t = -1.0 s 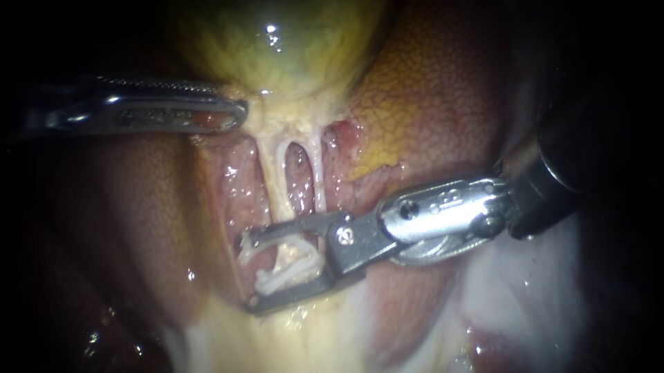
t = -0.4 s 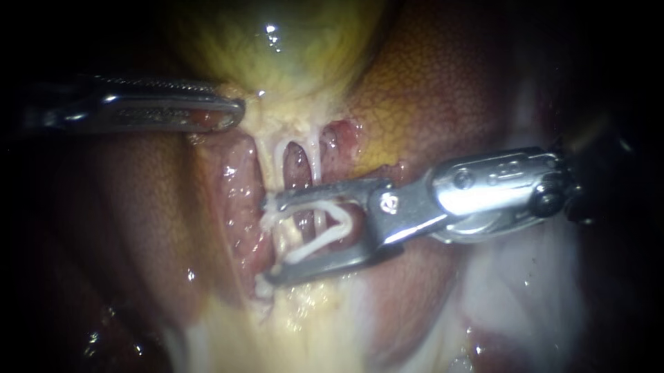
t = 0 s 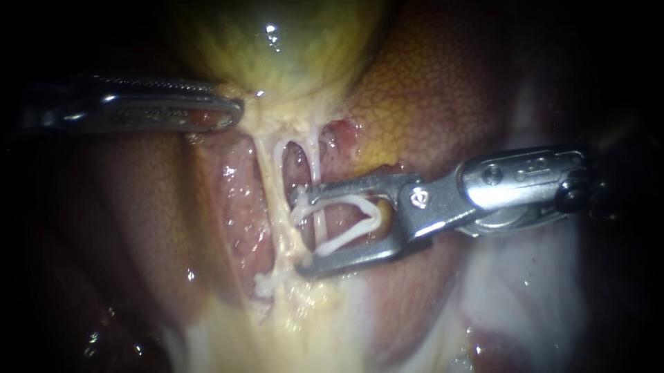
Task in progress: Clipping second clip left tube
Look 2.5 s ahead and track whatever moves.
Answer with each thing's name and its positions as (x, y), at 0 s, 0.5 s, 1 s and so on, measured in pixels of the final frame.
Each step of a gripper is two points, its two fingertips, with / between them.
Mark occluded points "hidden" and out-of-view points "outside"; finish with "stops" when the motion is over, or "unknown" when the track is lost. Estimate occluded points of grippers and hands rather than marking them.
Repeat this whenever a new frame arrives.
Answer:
white surgical clip: (336, 223) (337, 223) (333, 217) (307, 242) (288, 257) (278, 254)
right gripper: (303, 197)/(297, 269) (306, 199)/(301, 265) (302, 194)/(298, 256) (268, 222)/(274, 287) (244, 242)/(253, 296) (234, 252)/(234, 273)

